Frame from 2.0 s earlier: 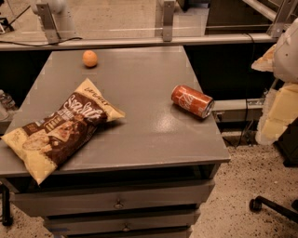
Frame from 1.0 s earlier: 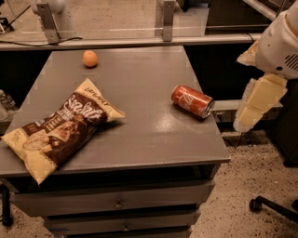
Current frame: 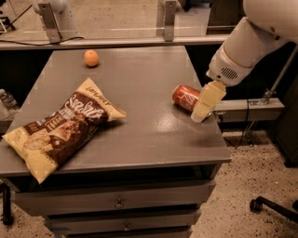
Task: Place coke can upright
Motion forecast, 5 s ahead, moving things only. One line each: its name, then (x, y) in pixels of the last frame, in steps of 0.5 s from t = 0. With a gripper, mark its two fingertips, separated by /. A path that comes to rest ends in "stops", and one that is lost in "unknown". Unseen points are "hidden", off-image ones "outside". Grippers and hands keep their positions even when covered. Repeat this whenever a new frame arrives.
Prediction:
red coke can: (193, 101) (193, 101) (193, 101) (194, 100) (195, 99) (196, 100) (198, 97) (200, 82) (202, 67) (199, 63) (196, 58)
robot gripper: (196, 119)/(208, 74) (188, 117)/(203, 79) (184, 111)/(199, 77) (180, 106)/(194, 74) (177, 103)/(190, 73) (179, 104)/(190, 83) (181, 100)/(191, 84) (183, 82)/(192, 66) (185, 64)/(193, 49) (184, 56)/(193, 43) (182, 49)/(192, 38)

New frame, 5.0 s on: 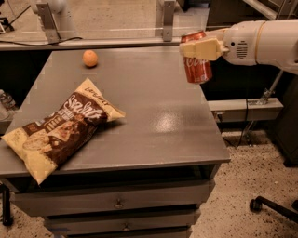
red coke can: (196, 58) (196, 57) (193, 58) (187, 68) (182, 79) (181, 86) (182, 88) (183, 88) (184, 86) (188, 90) (187, 90)
robot gripper: (182, 49)/(192, 38) (183, 49)/(194, 38) (181, 50)/(193, 38) (177, 62)/(190, 49) (173, 74)/(188, 59) (173, 83)/(188, 68) (174, 85)/(189, 70) (176, 84)/(190, 69) (175, 83)/(190, 68) (177, 90)/(199, 62) (185, 95)/(212, 60)

